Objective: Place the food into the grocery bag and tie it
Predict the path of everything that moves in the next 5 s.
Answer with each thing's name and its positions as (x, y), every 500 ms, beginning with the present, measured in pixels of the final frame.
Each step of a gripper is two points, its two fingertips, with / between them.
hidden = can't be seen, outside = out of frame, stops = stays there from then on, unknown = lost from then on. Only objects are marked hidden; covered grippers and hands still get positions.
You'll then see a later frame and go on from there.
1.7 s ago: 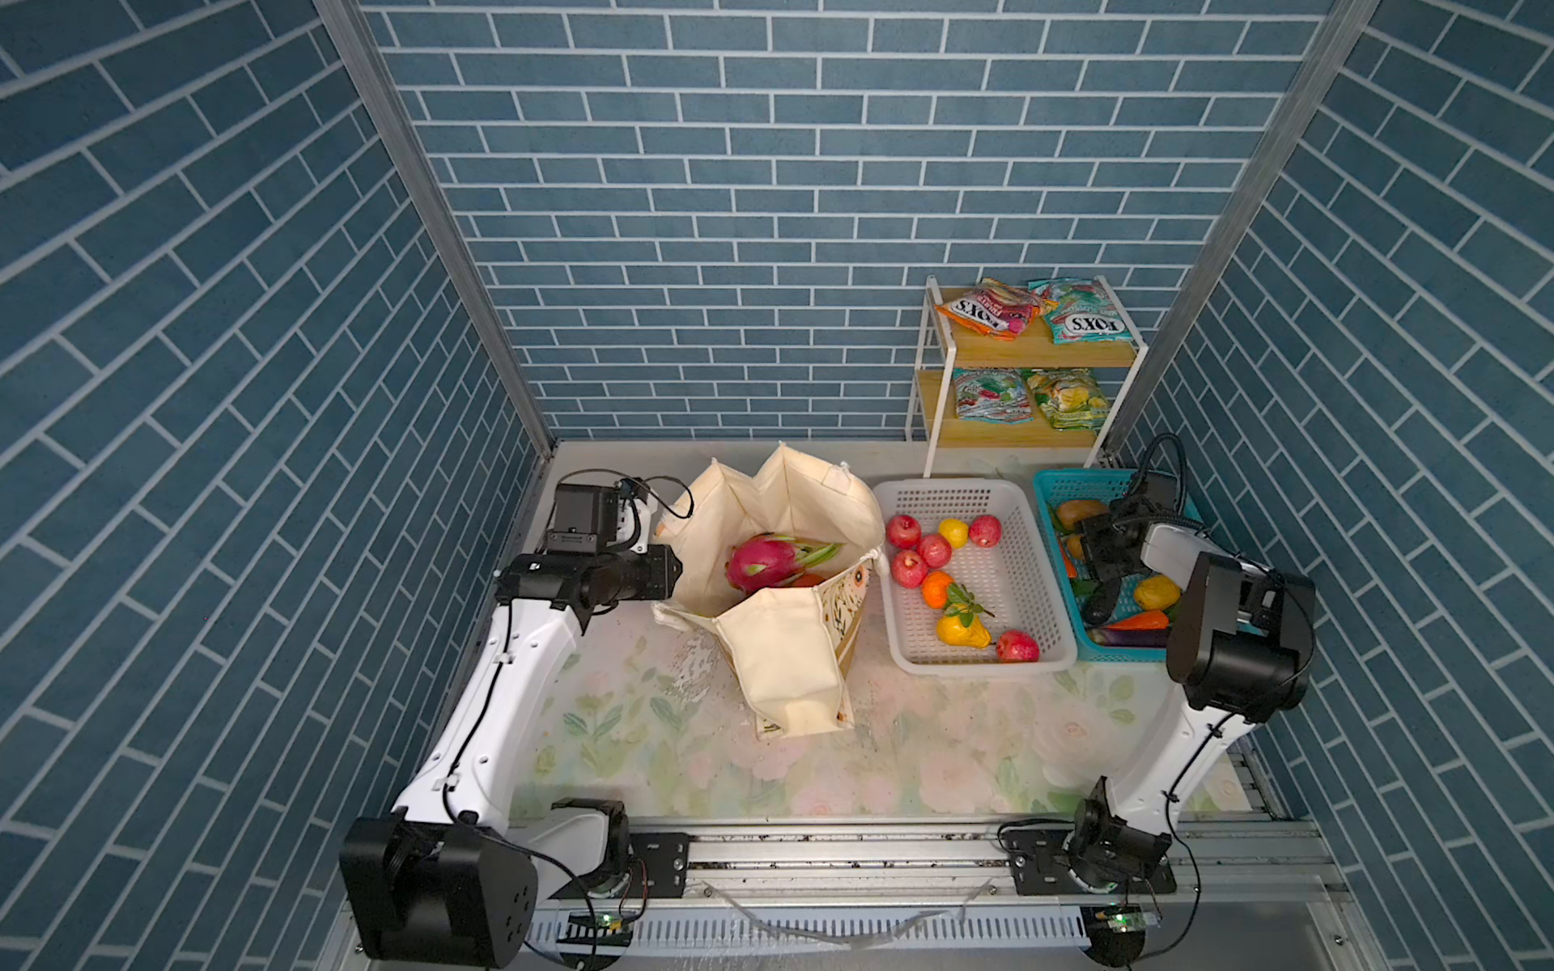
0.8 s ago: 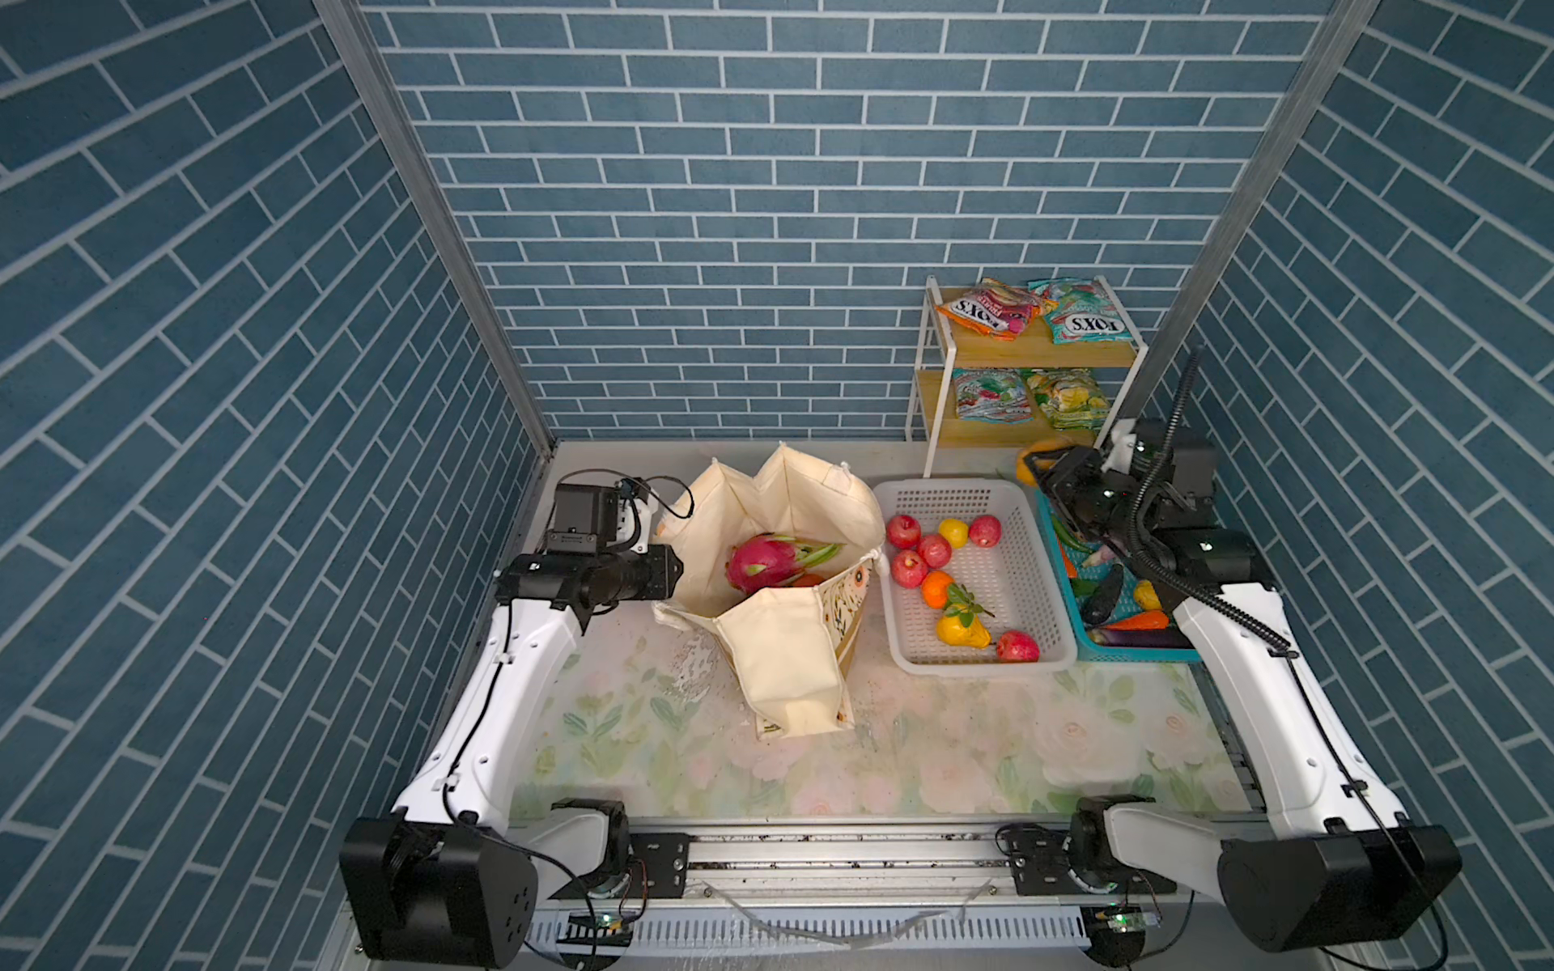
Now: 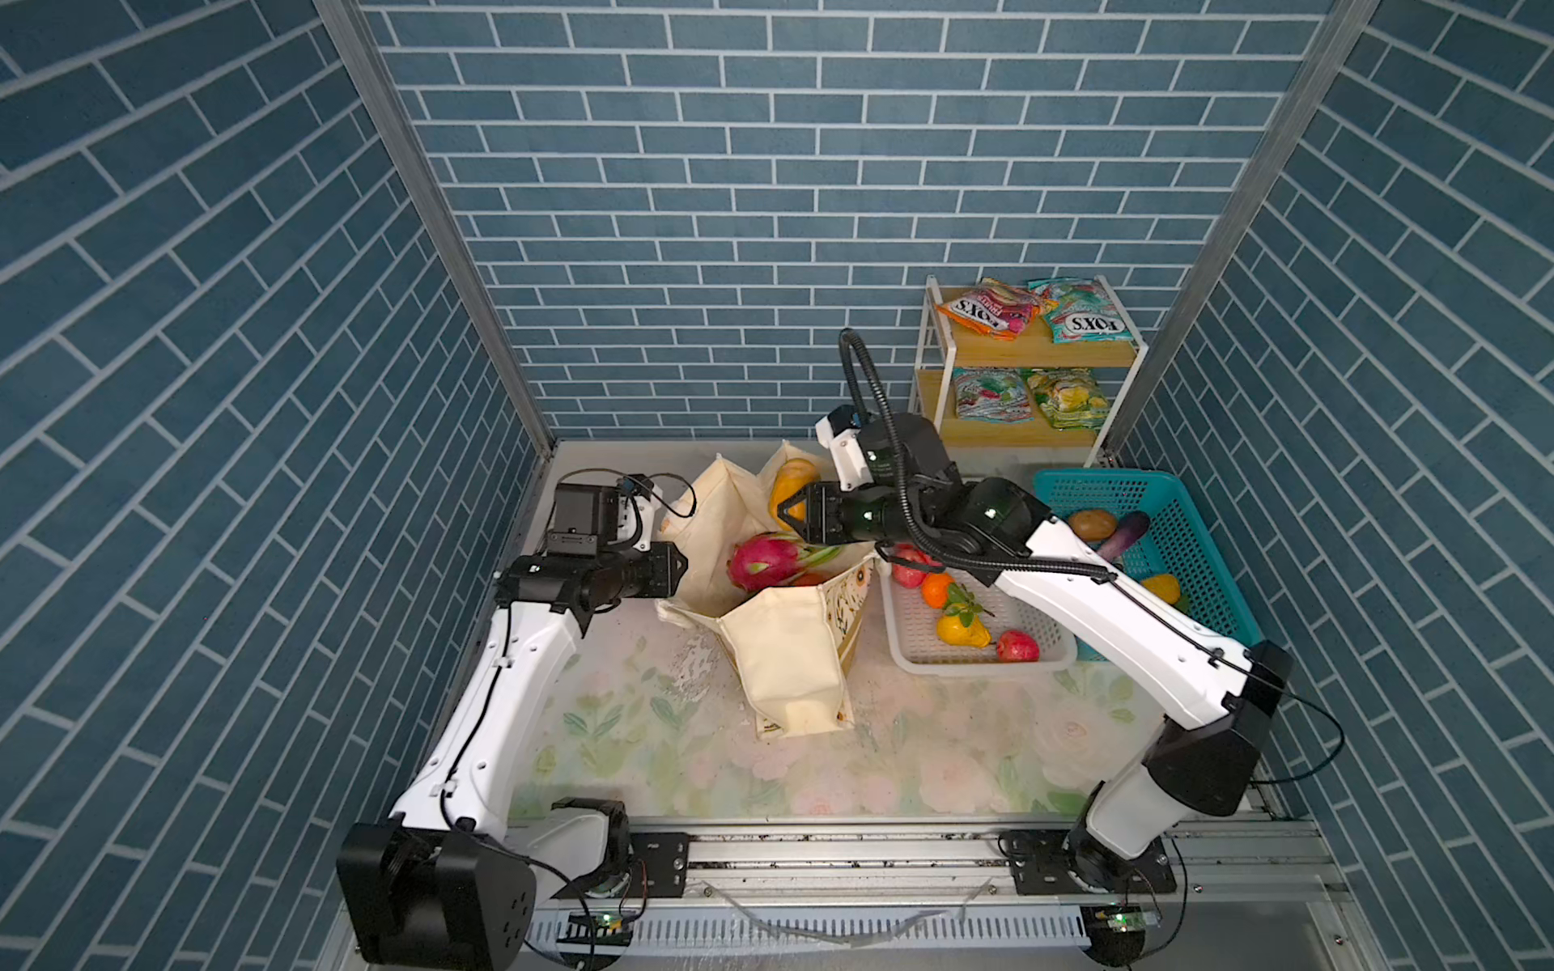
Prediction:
yellow-orange toy vegetable: (796, 493) (788, 542) (782, 575) hidden hidden hidden hidden hidden hidden hidden hidden
right gripper: (779, 505)/(796, 529) (774, 536)/(788, 560) (766, 553)/(779, 581) (755, 541)/(772, 580) (774, 536)/(791, 576) (793, 530)/(810, 571) (923, 453)/(926, 491) (1030, 374)/(1022, 408) (1042, 329)/(1031, 355) (1027, 306)/(1017, 325) (1019, 302)/(1011, 318)

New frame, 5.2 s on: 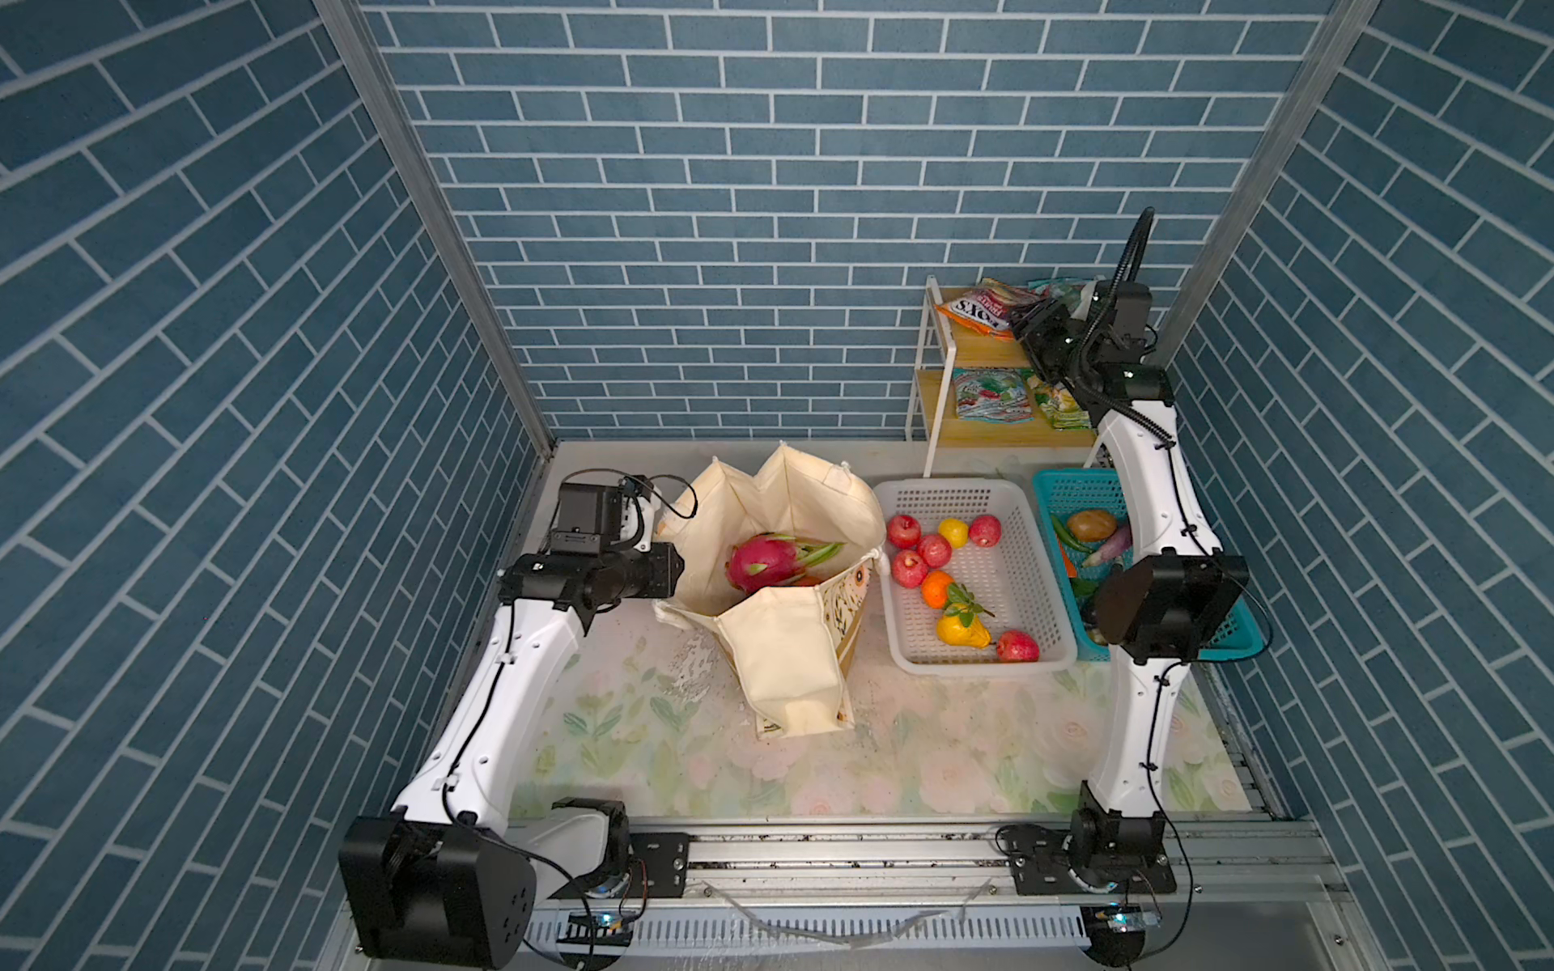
orange Fox's candy packet: (993, 308) (993, 308) (993, 279) (959, 279) (872, 370) (781, 535) (761, 557) (781, 556) (811, 562) (818, 561) (817, 575)
left gripper: (677, 570)/(680, 575) (677, 570)/(680, 575) (677, 570)/(680, 575) (677, 570)/(680, 575) (678, 570)/(680, 575) (680, 570)/(682, 575) (680, 570)/(682, 575) (680, 570)/(682, 575) (680, 570)/(682, 575) (686, 564)/(688, 569) (704, 545)/(704, 553)
right gripper: (1017, 303)/(1010, 318) (1017, 313)/(1013, 320) (1017, 271)/(1016, 279) (982, 260)/(983, 268) (891, 345)/(894, 352) (794, 502)/(796, 510) (771, 524)/(775, 533) (783, 522)/(791, 539) (817, 524)/(828, 551) (877, 523)/(883, 548) (867, 528)/(872, 544)

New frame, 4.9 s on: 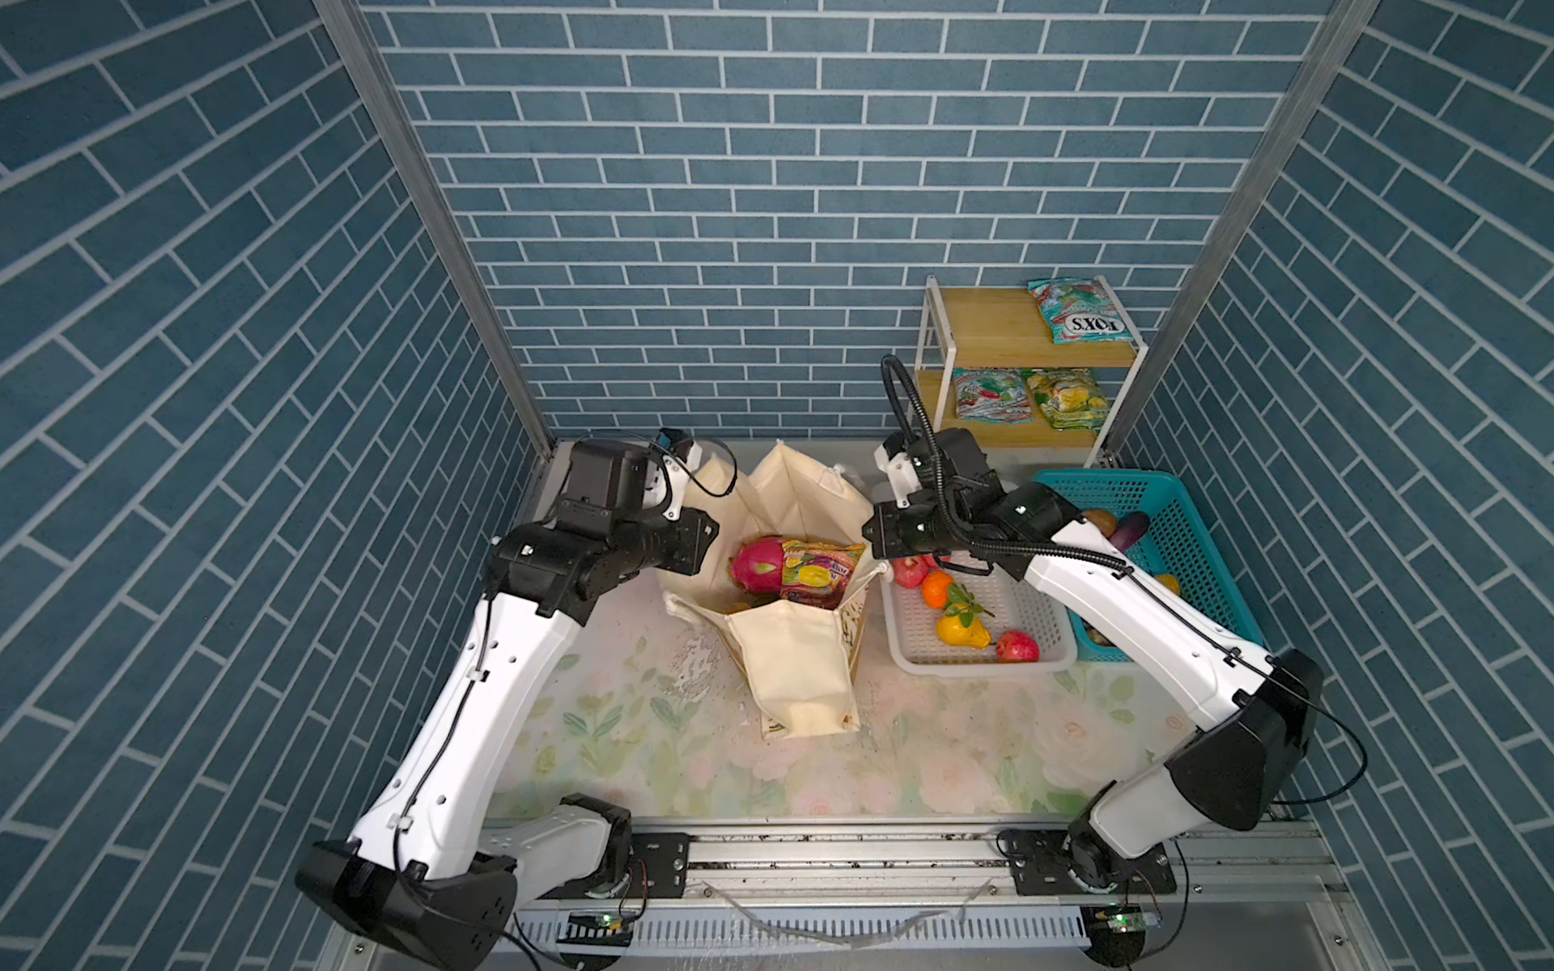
cream canvas grocery bag: (782, 580) (785, 603) (787, 612) (789, 602) (792, 587) (796, 583) stops
yellow-orange toy vegetable: hidden (760, 655) (760, 655) (764, 645) (769, 628) stops
left gripper: (711, 539)/(711, 546) (675, 570)/(675, 583) (678, 613)/(678, 626) (699, 603)/(699, 613) (714, 557)/(714, 564) (716, 546)/(716, 553) (688, 595)/(688, 605) (688, 598)/(683, 612) (696, 588)/(691, 601) (697, 589)/(694, 598) (674, 576)/(671, 584)

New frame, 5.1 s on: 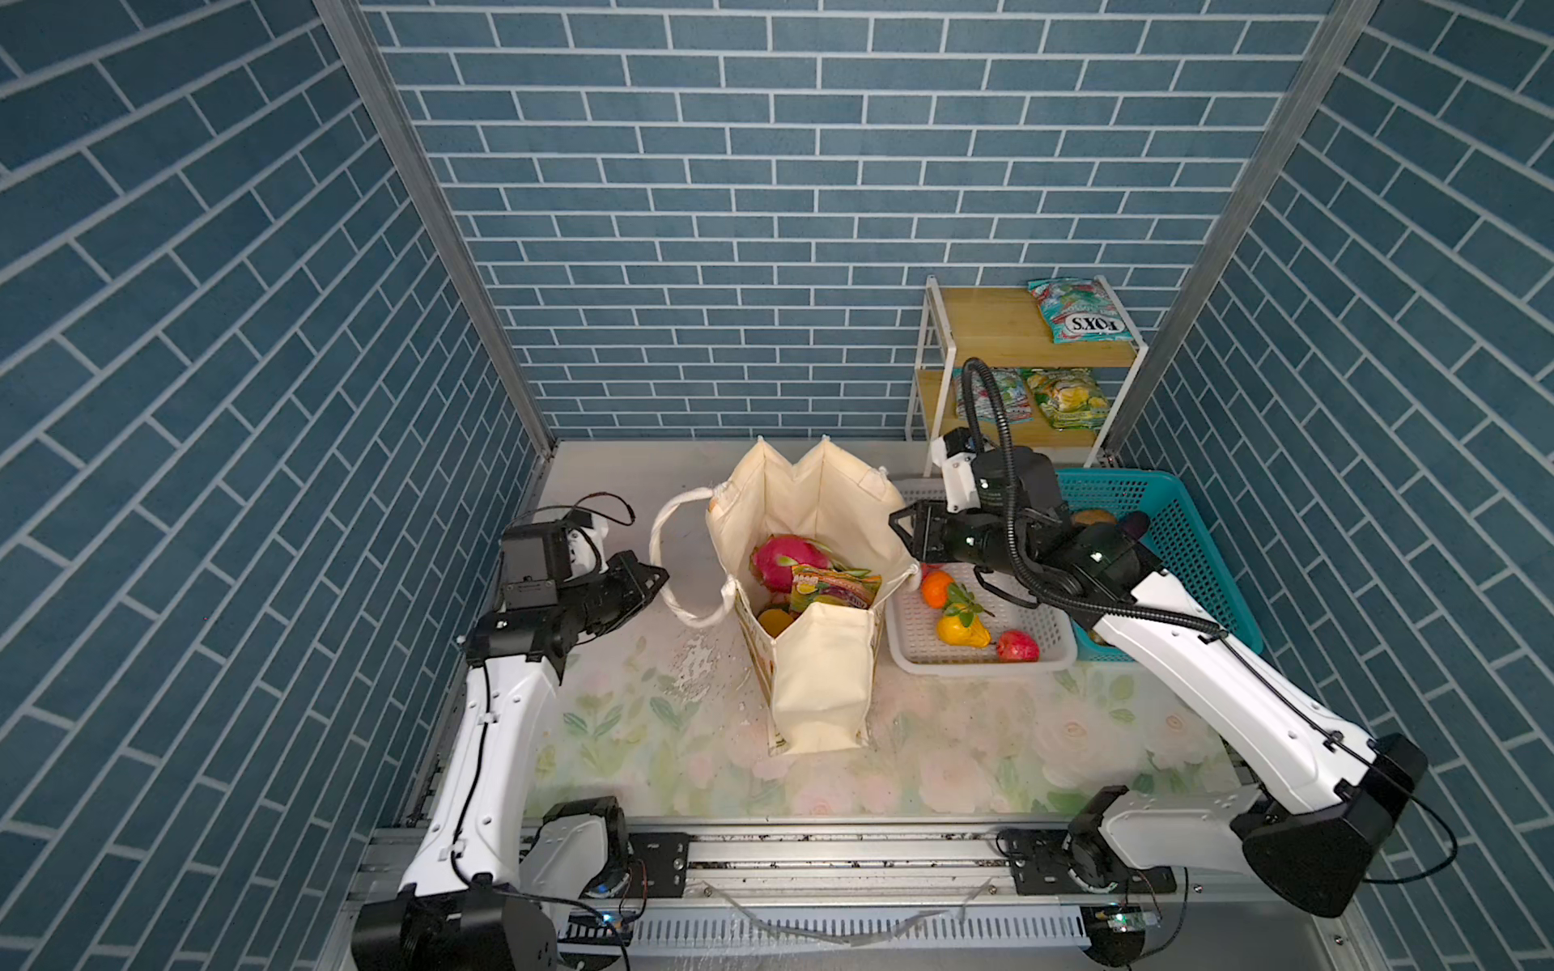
left gripper: (668, 573)/(665, 580) (626, 541)/(624, 549) (614, 536)/(612, 544) (614, 536)/(612, 544) (613, 536)/(611, 543) (611, 521)/(609, 528) (614, 487)/(612, 494) (687, 442)/(685, 449) (745, 432)/(742, 439) (792, 432)/(789, 439) (797, 448)/(794, 457)
right gripper: (889, 517)/(896, 534) (966, 512)/(976, 536) (925, 539)/(935, 556) (919, 542)/(925, 561) (936, 538)/(940, 548) (958, 504)/(960, 511) (950, 475)/(952, 483) (869, 458)/(872, 465) (812, 472)/(814, 480) (784, 481)/(787, 490) (786, 458)/(788, 468)

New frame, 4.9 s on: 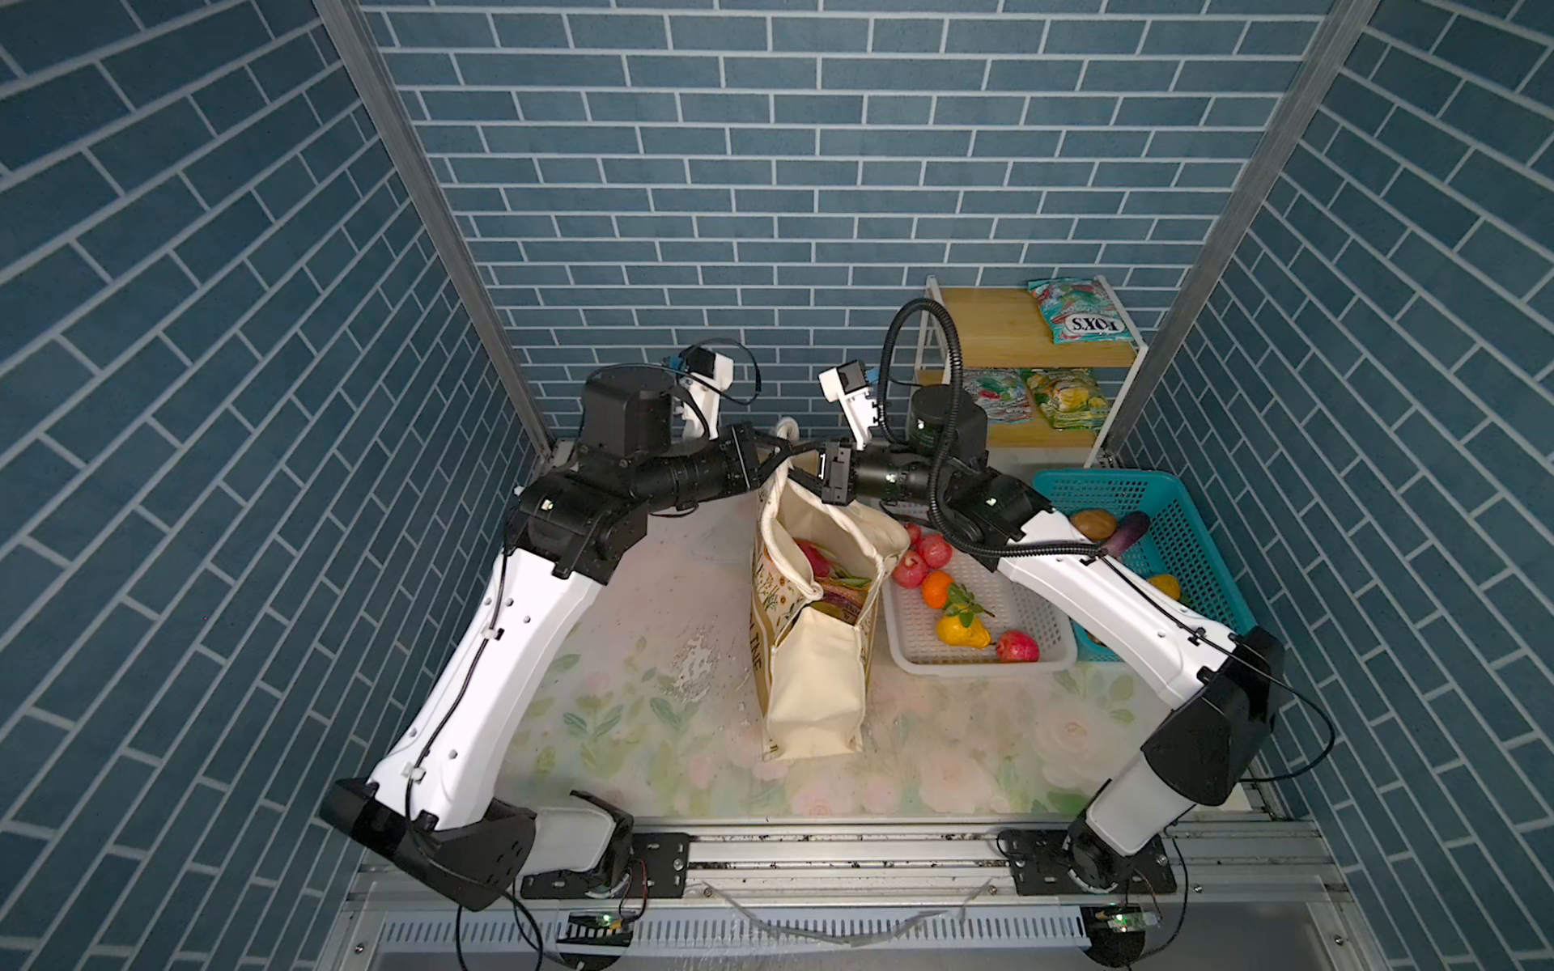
left gripper: (796, 444)/(794, 452) (798, 462)/(794, 478) (768, 466)/(764, 480) (765, 458)/(758, 475) (784, 448)/(777, 467) (797, 453)/(788, 473) (799, 456)/(791, 469) (793, 456)/(787, 466) (788, 441)/(785, 452) (794, 425)/(792, 437) (804, 415)/(802, 427)
right gripper: (787, 461)/(789, 471) (783, 447)/(785, 457) (784, 448)/(786, 458) (790, 464)/(793, 473) (786, 480)/(788, 489) (780, 487)/(783, 497) (786, 482)/(780, 504) (791, 455)/(786, 482) (796, 450)/(791, 472) (864, 453)/(867, 471) (879, 481)/(882, 494)

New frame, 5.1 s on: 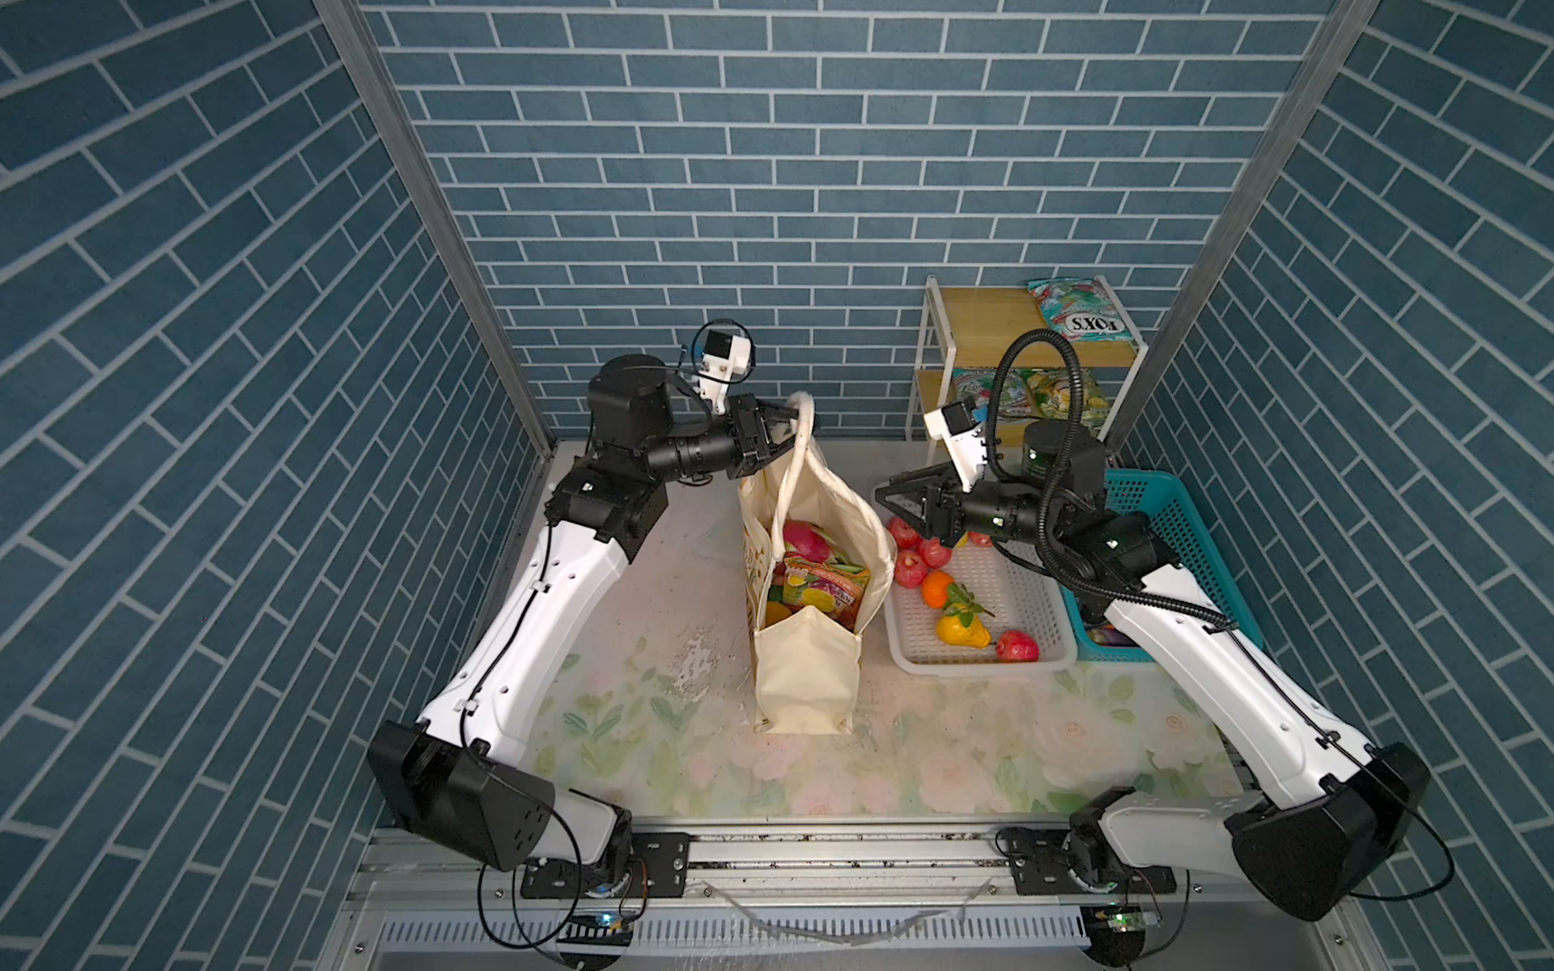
left gripper: (806, 413)/(804, 425) (811, 415)/(809, 427) (811, 418)/(808, 429) (800, 430)/(796, 439) (795, 439)/(790, 450) (792, 440)/(788, 452) (791, 438)/(789, 450) (789, 444)/(788, 455) (783, 449)/(783, 459) (765, 449)/(765, 459) (738, 452)/(738, 461)
right gripper: (879, 488)/(881, 500) (854, 495)/(857, 510) (828, 492)/(833, 506) (805, 477)/(809, 491) (794, 473)/(798, 488) (792, 473)/(795, 487) (792, 475)/(795, 486) (796, 481)/(798, 491) (800, 489)/(802, 499) (803, 506)/(805, 515) (811, 512)/(813, 522)

